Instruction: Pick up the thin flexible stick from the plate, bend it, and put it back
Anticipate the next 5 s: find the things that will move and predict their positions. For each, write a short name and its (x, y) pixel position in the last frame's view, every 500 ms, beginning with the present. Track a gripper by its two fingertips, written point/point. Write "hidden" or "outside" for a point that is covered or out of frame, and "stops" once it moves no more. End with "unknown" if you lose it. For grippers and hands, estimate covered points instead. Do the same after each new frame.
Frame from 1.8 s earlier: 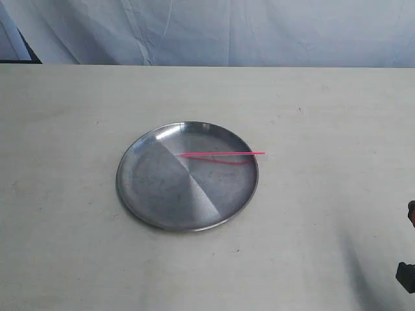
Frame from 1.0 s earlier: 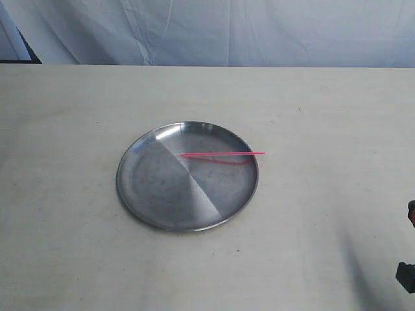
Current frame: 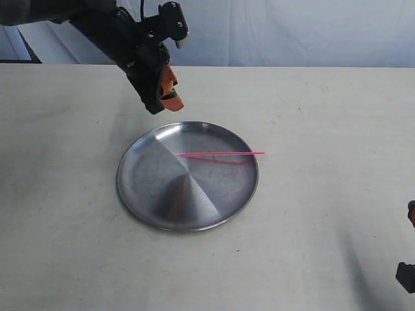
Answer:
pink flexible stick: (222, 154) (222, 154) (222, 154) (222, 154) (227, 141) (233, 124) (239, 108) (245, 134) (259, 114) (265, 96) (272, 100)
robot's left gripper: (174, 87)/(180, 109) (222, 132)/(223, 152) (221, 142)/(222, 162) (220, 147)/(222, 167) (219, 160)/(220, 162) (221, 145)/(221, 147) (234, 114)/(234, 116) (237, 155)/(237, 157) (257, 131)/(258, 132) (262, 107)/(264, 108) (266, 120)/(268, 121)
robot's right gripper: outside outside outside outside outside outside outside outside (379, 3)/(385, 16) (291, 46)/(309, 71) (311, 29)/(330, 56)

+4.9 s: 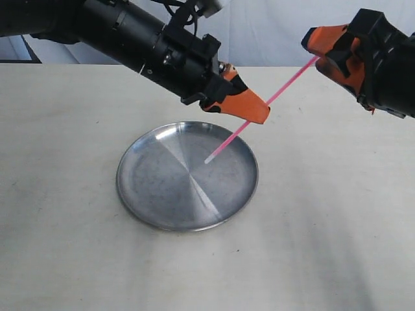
pink flexible stick: (271, 100) (277, 100) (278, 102) (286, 104) (288, 104) (284, 103) (281, 101) (278, 99) (259, 106) (239, 95) (224, 93)
robot's left gripper: (265, 116)/(267, 117) (276, 114)/(277, 115) (272, 116)/(273, 117) (241, 135)/(250, 146) (232, 145)/(245, 160) (242, 139)/(254, 154) (240, 152)/(241, 153) (239, 153)/(240, 154) (229, 161)/(229, 162) (206, 141)/(207, 143) (193, 140)/(193, 142)
robot's right gripper: (309, 32)/(328, 58) (317, 35)/(327, 49) (318, 38)/(319, 39) (316, 41)/(317, 41) (318, 38)/(319, 39) (317, 29)/(317, 30) (314, 23)/(314, 24) (311, 35)/(311, 36) (281, 52)/(281, 52) (262, 44)/(263, 45) (240, 45)/(240, 45)

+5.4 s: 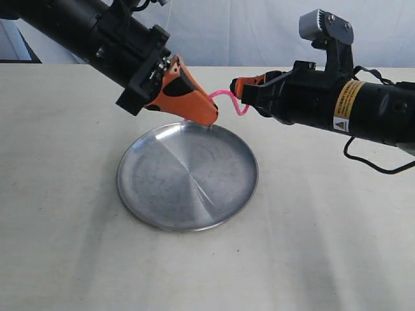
pink flexible stick: (232, 97) (229, 109) (222, 112) (217, 115) (216, 120) (214, 125) (214, 127) (211, 128) (205, 130) (205, 129) (207, 126)
robot's left gripper: (214, 118)/(214, 119) (215, 98)/(216, 99) (210, 93)/(211, 94) (207, 96)/(208, 96) (206, 99)/(207, 100) (205, 105)/(205, 106) (204, 108)/(204, 108) (204, 111)/(204, 111) (202, 114)/(203, 114) (202, 114)/(203, 114) (204, 111)/(205, 111)
robot's right gripper: (231, 87)/(232, 87) (228, 104)/(229, 104) (221, 109)/(222, 109) (217, 116)/(218, 116) (215, 126)/(215, 126) (213, 134)/(214, 133) (212, 138)/(213, 137) (206, 145)/(206, 144) (202, 147)/(203, 146) (203, 147)/(203, 146) (204, 144)/(204, 143)

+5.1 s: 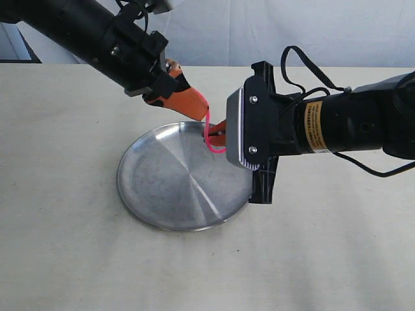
pink flexible stick: (207, 125) (213, 128) (218, 127) (223, 121) (224, 118) (226, 116) (227, 115) (227, 116) (224, 120) (221, 123) (221, 124)
robot's left gripper: (204, 110)/(205, 111) (211, 116)/(212, 116) (218, 118)/(218, 118) (222, 111)/(223, 111) (226, 104)/(227, 104) (227, 102)/(228, 102) (227, 102)/(228, 102) (225, 105)/(225, 105) (224, 106)/(225, 106) (221, 111)/(221, 111) (220, 112)/(221, 112)
robot's right gripper: (204, 143)/(204, 142) (209, 143)/(209, 142) (215, 142)/(214, 141) (218, 139)/(218, 138) (220, 136)/(220, 134) (222, 133)/(221, 132) (224, 132)/(224, 131) (225, 132)/(224, 131) (223, 133)/(222, 132) (219, 137)/(218, 136) (219, 138)/(218, 137)

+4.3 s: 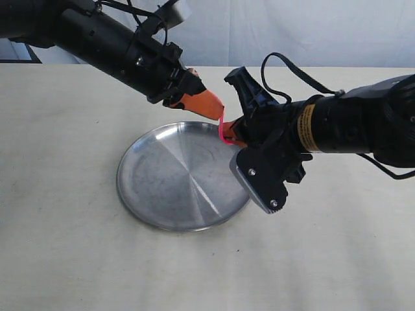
pink flexible stick: (221, 123) (221, 124) (221, 125) (220, 125) (220, 125) (220, 125) (220, 125) (220, 119) (220, 103) (221, 102) (217, 107)
robot's left gripper: (221, 111)/(222, 111) (220, 111)/(221, 112) (220, 113)/(220, 113) (220, 113)/(220, 113) (220, 113)/(220, 113) (220, 113)/(220, 113) (219, 112)/(220, 112) (222, 108)/(223, 107) (229, 86)/(230, 85) (230, 79)/(230, 79) (221, 81)/(222, 80)
robot's right gripper: (219, 137)/(218, 136) (219, 137)/(218, 136) (219, 139)/(218, 138) (219, 139)/(218, 138) (219, 139)/(218, 138) (219, 139)/(218, 138) (219, 139)/(218, 138) (217, 133)/(216, 132) (214, 118)/(215, 116) (220, 119)/(221, 118) (220, 118)/(220, 117)

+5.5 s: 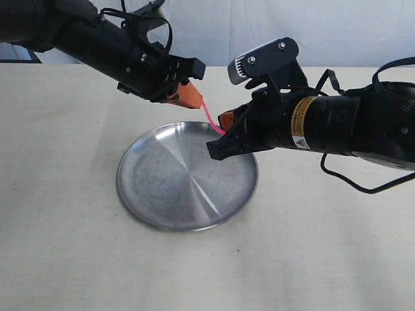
pink flexible stick: (210, 119) (206, 148) (201, 178) (182, 161) (181, 170) (185, 169) stops
robot's left gripper: (199, 103)/(200, 103) (181, 110)/(195, 109) (104, 86)/(127, 81) (51, 58)/(76, 50) (50, 58)/(75, 50) (52, 48)/(56, 47) (10, 58)/(10, 58) (9, 113)/(9, 113) stops
robot's right gripper: (220, 121)/(221, 121) (220, 124)/(221, 123) (214, 154)/(215, 153) (198, 142)/(199, 142) (198, 152)/(210, 148) (225, 121)/(230, 119) (273, 116)/(273, 116) (288, 128)/(288, 127) (367, 63)/(367, 63) outside outside

